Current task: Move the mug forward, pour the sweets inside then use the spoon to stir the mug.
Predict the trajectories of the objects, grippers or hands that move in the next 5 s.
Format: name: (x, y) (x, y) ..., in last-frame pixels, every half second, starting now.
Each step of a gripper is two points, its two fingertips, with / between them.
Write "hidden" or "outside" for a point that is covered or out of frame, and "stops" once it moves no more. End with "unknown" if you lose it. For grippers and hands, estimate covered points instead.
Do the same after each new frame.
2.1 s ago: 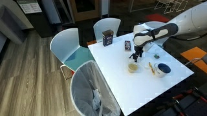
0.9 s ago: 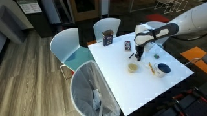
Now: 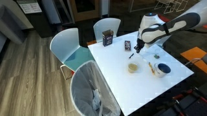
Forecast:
white plastic spoon: (143, 58) (155, 56) (164, 57) (167, 57) (169, 59) (169, 61) (169, 61) hidden hidden hidden hidden
gripper: (138, 52)/(137, 52) (151, 49)/(150, 49) (164, 49)/(163, 49) (168, 47)/(167, 47) (172, 51)/(171, 51) (175, 53)/(174, 52) (174, 51)/(172, 50) (168, 53)/(166, 52) (167, 53)/(166, 53) (165, 58)/(164, 58) (160, 62)/(158, 62)

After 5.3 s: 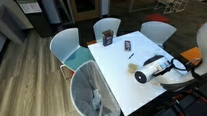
gripper: (159, 64)/(158, 64) (163, 65)/(162, 65) (169, 65)/(167, 64) (167, 57)/(166, 57) (160, 62)/(159, 62) (162, 66)/(161, 66) (164, 66)/(163, 66) (165, 63)/(164, 62) (162, 61)/(161, 60) (167, 63)/(165, 62) (170, 56)/(168, 55)

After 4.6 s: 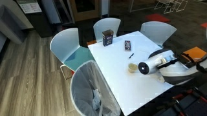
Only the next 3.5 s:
white plastic spoon: hidden hidden (158, 55) (154, 53) (147, 57) (143, 59) stops
gripper: (168, 62)/(166, 62) (171, 52)/(170, 52) (170, 48)/(169, 47) (162, 47)/(162, 47) (152, 53)/(151, 53) (148, 53)/(147, 53) (150, 53)/(144, 50) (160, 47)/(149, 47)

